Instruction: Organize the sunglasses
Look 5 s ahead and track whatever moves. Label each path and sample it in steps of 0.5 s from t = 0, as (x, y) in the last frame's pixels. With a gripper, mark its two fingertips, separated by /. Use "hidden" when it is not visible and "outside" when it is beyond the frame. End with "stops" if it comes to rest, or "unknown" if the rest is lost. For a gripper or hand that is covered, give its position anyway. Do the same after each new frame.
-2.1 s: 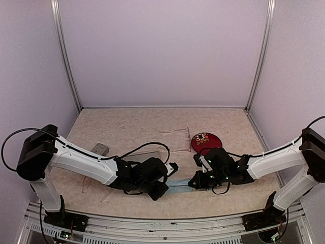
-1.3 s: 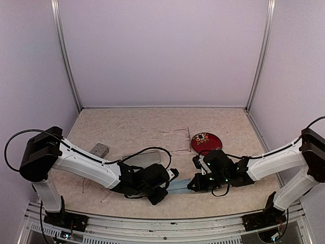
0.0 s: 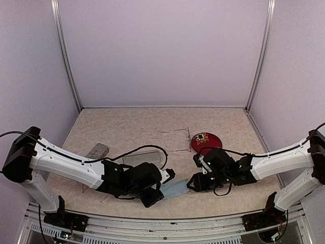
folded light blue cloth: (174, 190) (174, 190) (174, 190) (174, 190) (174, 190) (174, 190) (174, 190) (174, 190) (174, 190) (173, 189) (167, 185)
robot's left gripper: (157, 190)/(163, 197) (153, 182)/(160, 189) (154, 183)/(161, 189) (157, 184)/(161, 187) (159, 186)/(160, 187) (159, 187)/(160, 187) stops
robot's right gripper: (188, 185)/(194, 185) (185, 181)/(192, 179) (181, 181)/(187, 178) (182, 180)/(187, 178) (184, 181)/(187, 179) (185, 180)/(185, 180) (184, 180)/(187, 178) (184, 178)/(188, 176) (184, 178)/(186, 177) stops

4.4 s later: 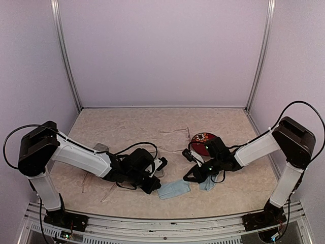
folded light blue cloth: (174, 190) (168, 186) (162, 182) (156, 178) (148, 176) (144, 174) stops
robot's left gripper: (159, 186)/(160, 187) (158, 186)/(158, 186) (155, 183)/(155, 183) (143, 178)/(143, 178) (133, 175)/(133, 175) (129, 170)/(129, 170) (130, 171)/(130, 171) (130, 171)/(130, 171) (130, 169)/(130, 169) (129, 168)/(131, 169) (124, 162)/(132, 165)
robot's right gripper: (184, 179)/(185, 179) (185, 179)/(185, 179) (181, 174)/(181, 173) (167, 167)/(167, 167) (157, 167)/(157, 166) (154, 165)/(154, 165) (155, 164)/(155, 163) (155, 164)/(155, 164) (156, 164)/(156, 164) (153, 162)/(155, 161) (157, 163)/(161, 160)

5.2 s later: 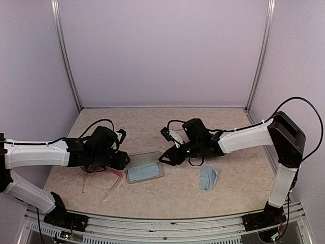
pink sunglasses with red lenses: (103, 179) (103, 179) (103, 179) (105, 176) (124, 159) (134, 153) (139, 152) (139, 152) (143, 155) (150, 159) (150, 159)
robot's left gripper: (120, 158)/(129, 161) (111, 175)/(123, 178) (115, 182)/(119, 183) (119, 178)/(120, 178) (140, 171)/(141, 171) (152, 171)/(153, 171) (152, 171)/(153, 171) (153, 170)/(153, 170) (145, 164)/(156, 178) (114, 135)/(128, 139) (128, 146)/(138, 144)
robot's right gripper: (159, 161)/(165, 157) (164, 166)/(170, 162) (165, 167)/(171, 163) (161, 154)/(167, 151) (157, 140)/(166, 137) (155, 155)/(163, 155) (153, 158)/(158, 159) (152, 157)/(155, 158) (156, 159)/(159, 160) (164, 163)/(167, 163) (164, 163)/(167, 163)

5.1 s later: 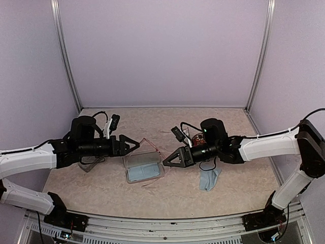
pink sunglasses with red lenses: (150, 159) (151, 159) (152, 160) (154, 160) (157, 159) (157, 161) (157, 164) (156, 166) (156, 166) (155, 167) (153, 169)
robot's left gripper: (129, 147)/(139, 145) (139, 152)/(147, 150) (147, 152)/(154, 149) (147, 153)/(156, 154) (146, 173)/(161, 187) (144, 171)/(161, 187) (138, 163)/(156, 179) (136, 157)/(153, 173) (138, 167)/(153, 189) (146, 168)/(157, 191) (146, 160)/(157, 183)
robot's right gripper: (164, 163)/(167, 163) (163, 164)/(166, 164) (162, 166)/(165, 166) (163, 165)/(166, 165) (164, 163)/(168, 163) (165, 163)/(168, 163) (166, 168)/(170, 168) (167, 175)/(170, 174) (166, 174)/(170, 173) (166, 174)/(169, 173) (164, 178)/(168, 177)

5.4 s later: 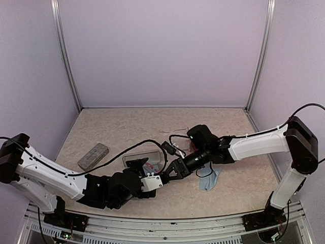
robot's left gripper: (147, 159)/(156, 182) (150, 164)/(156, 186) (154, 174)/(157, 190) (155, 180)/(156, 191) (157, 185)/(157, 195) (156, 186)/(156, 193) (152, 186)/(152, 192) (143, 170)/(146, 176) (140, 164)/(143, 170) (141, 166)/(143, 172) (141, 166)/(143, 173)
robot's right gripper: (161, 179)/(165, 178) (161, 183)/(164, 182) (164, 190)/(167, 188) (165, 193)/(168, 191) (166, 195)/(168, 193) (165, 195)/(168, 193) (166, 195)/(170, 192) (176, 181)/(180, 181) (182, 182)/(186, 182) stops

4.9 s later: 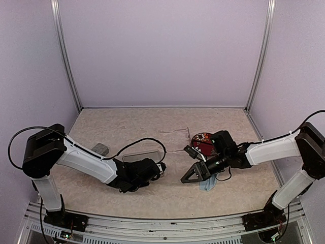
robot's left gripper: (141, 166)/(143, 172) (140, 164)/(144, 173) (141, 165)/(144, 175) (141, 167)/(145, 178) (139, 167)/(146, 181) (131, 164)/(145, 180) (121, 172)/(138, 181) (118, 175)/(134, 180) (121, 178)/(135, 182) (120, 177)/(135, 181) (123, 181)/(138, 187)
robot's right gripper: (182, 180)/(185, 180) (182, 181)/(186, 181) (182, 180)/(185, 181) (182, 181)/(186, 181) (182, 181)/(186, 181) (169, 173)/(176, 170) (157, 179)/(167, 173) (156, 177)/(165, 172) (156, 177)/(164, 171) (155, 178)/(164, 171) (155, 180)/(164, 172)

